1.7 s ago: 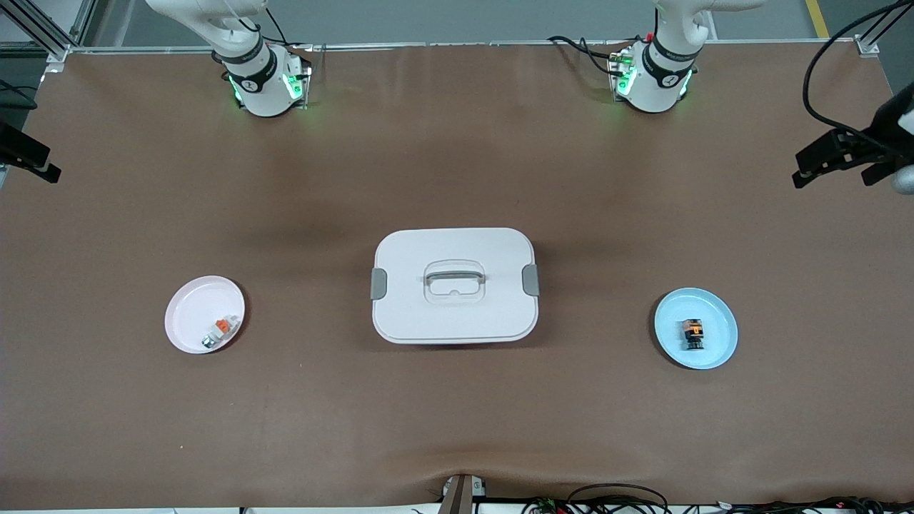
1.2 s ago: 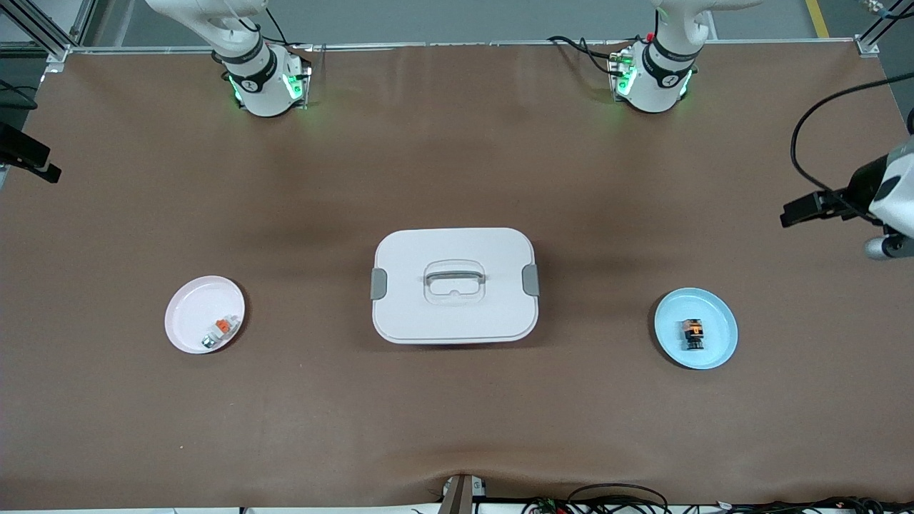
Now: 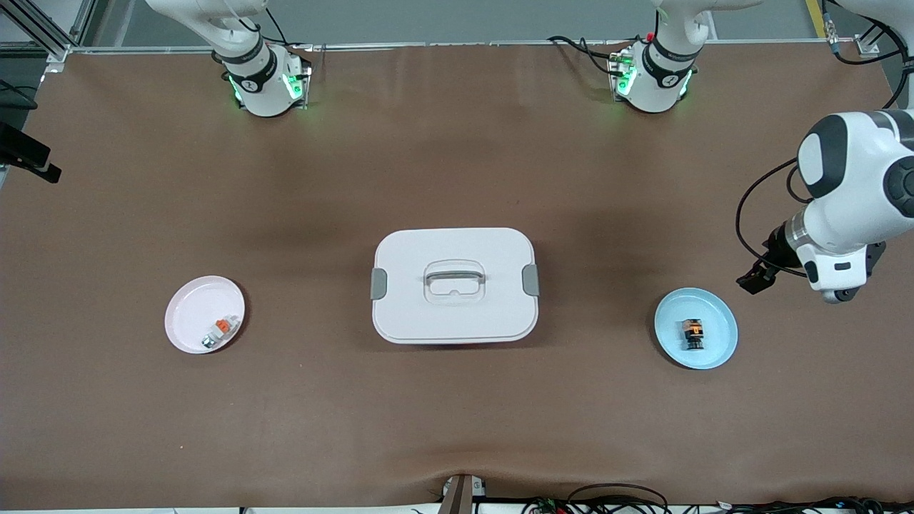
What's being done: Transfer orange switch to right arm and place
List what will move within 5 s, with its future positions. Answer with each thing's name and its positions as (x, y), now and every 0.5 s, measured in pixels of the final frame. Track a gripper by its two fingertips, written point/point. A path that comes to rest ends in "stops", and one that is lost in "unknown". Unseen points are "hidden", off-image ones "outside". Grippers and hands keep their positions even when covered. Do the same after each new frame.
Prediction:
robot's left gripper: (743, 283)/(766, 248) (743, 293)/(759, 256) (749, 298)/(762, 261) (752, 302)/(764, 264) (759, 306)/(770, 268) (761, 304)/(770, 265) (760, 296)/(766, 256) (751, 298)/(757, 258) (718, 320)/(719, 282) (716, 334)/(709, 297) (702, 342)/(694, 306)

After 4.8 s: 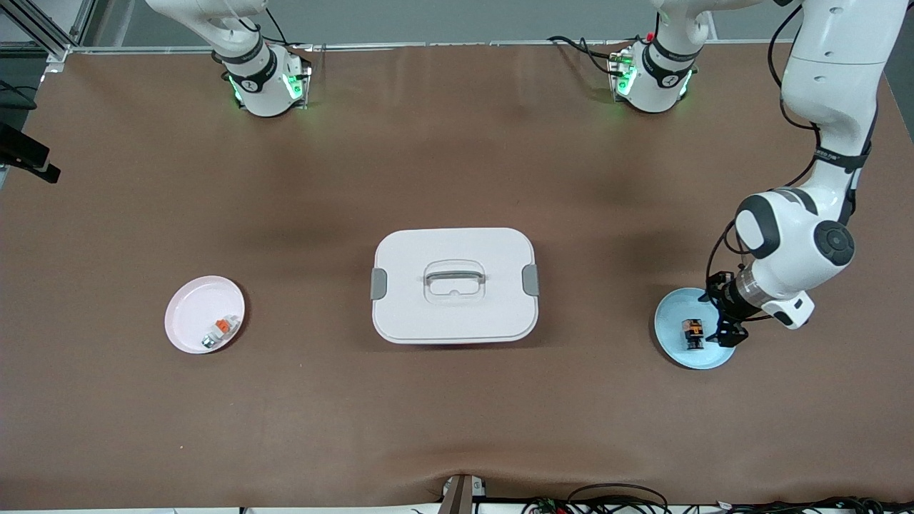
orange and black switch: (694, 334) (694, 334) (694, 334) (694, 334) (701, 340) (712, 325) (678, 318) (642, 311) (614, 304) hidden hidden
robot's left gripper: (710, 340)/(702, 303) (701, 348)/(694, 311) (697, 349)/(691, 313) (697, 353)/(692, 320) (702, 358)/(698, 330) (712, 345)/(711, 314) (665, 337)/(667, 303) (611, 322)/(621, 291) (604, 321)/(621, 294) (615, 298)/(640, 275) (626, 272)/(657, 253)
robot's right gripper: outside/(55, 177) outside/(55, 177) outside/(55, 177) outside/(55, 177) outside/(56, 177) outside/(55, 177) outside/(54, 178) outside/(47, 178) outside/(60, 180) (36, 182)/(92, 178) (56, 185)/(104, 180)

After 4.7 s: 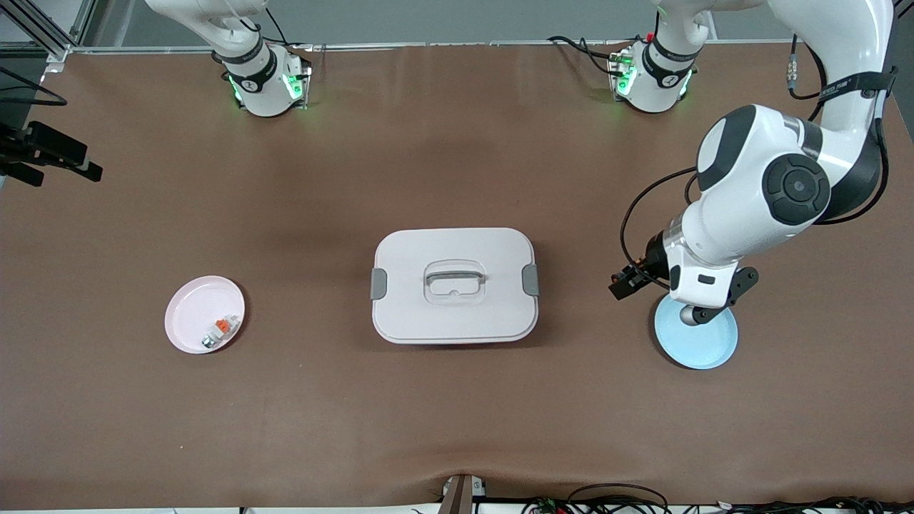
robot's left gripper: (617, 289)/(644, 268) (628, 259)/(662, 244) (606, 238)/(644, 235) (538, 206)/(577, 211) (448, 190)/(487, 203) (383, 161)/(422, 176) (350, 193)/(384, 188) (342, 226)/(362, 202) (338, 224)/(346, 192) stops
robot's right gripper: (44, 180)/(99, 176) (64, 188)/(110, 181) (97, 194)/(134, 188) (132, 200)/(161, 194) (155, 199)/(179, 192) (184, 195)/(204, 188) (210, 188)/(229, 183) (228, 188)/(246, 185) (278, 194)/(298, 190) (306, 192)/(331, 181) (308, 204)/(339, 189)

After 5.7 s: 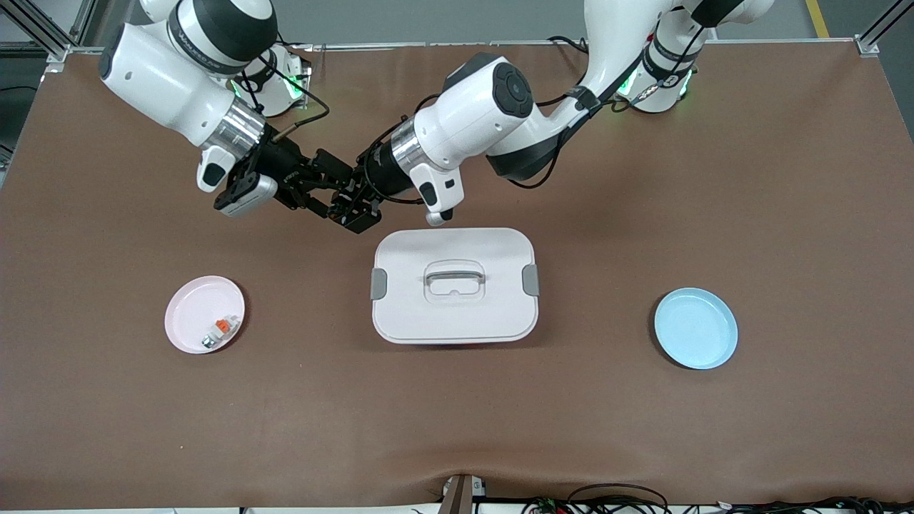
orange and black switch: (346, 196) (346, 196) (344, 197) (343, 198) (341, 202) (339, 205) (327, 208) (272, 229) (207, 258) (186, 278) (175, 296)
robot's left gripper: (335, 222)/(342, 189) (335, 222)/(342, 189) (336, 224)/(343, 191) (336, 224)/(342, 191) (336, 224)/(342, 191) (338, 228)/(346, 184) (352, 231)/(364, 189) (422, 256)/(446, 219) (539, 278)/(580, 252) (692, 271)/(750, 259) (777, 243)/(842, 233)
robot's right gripper: (330, 213)/(362, 199) (332, 212)/(362, 199) (341, 210)/(362, 201) (345, 207)/(360, 201) (345, 208)/(359, 201) (346, 206)/(360, 200) (328, 214)/(345, 204) (276, 235)/(292, 220) (201, 271)/(213, 253) (174, 293)/(182, 274) (165, 311)/(172, 293)

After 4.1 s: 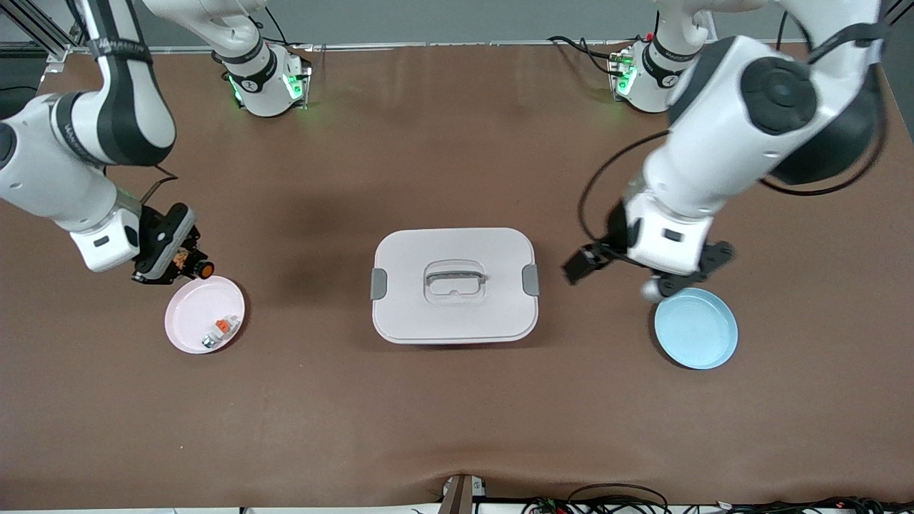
orange and black switch: (194, 264) (184, 282) (173, 300) (176, 304) (182, 305) (190, 304) (196, 305) stops
robot's left gripper: (568, 279)/(611, 256) (726, 265)/(787, 254) (775, 237)/(840, 226) (782, 202)/(844, 192) (770, 195)/(832, 187) stops
robot's right gripper: (192, 276)/(203, 258) (170, 296)/(177, 278) (166, 313)/(173, 295) (166, 320)/(172, 303) (175, 319)/(182, 302) (188, 314)/(194, 299) (193, 316)/(198, 300) (195, 317)/(200, 301) (194, 319)/(201, 301) (192, 326)/(204, 289) (162, 325)/(180, 287)

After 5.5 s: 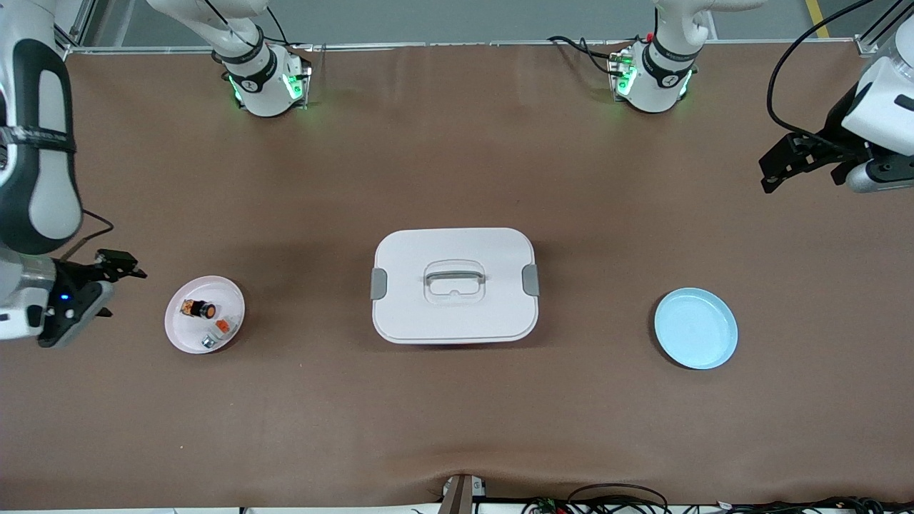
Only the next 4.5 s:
robot's left gripper: (767, 188)/(831, 180) (762, 180)/(827, 173) (763, 173)/(828, 166) (768, 164)/(833, 157) (772, 163)/(836, 159) stops
robot's right gripper: (109, 311)/(141, 275) (71, 289)/(116, 270) (36, 259)/(87, 256) outside/(42, 241) outside/(47, 202) outside/(22, 169) outside/(20, 155) outside/(44, 151) outside/(50, 150) outside/(58, 151)

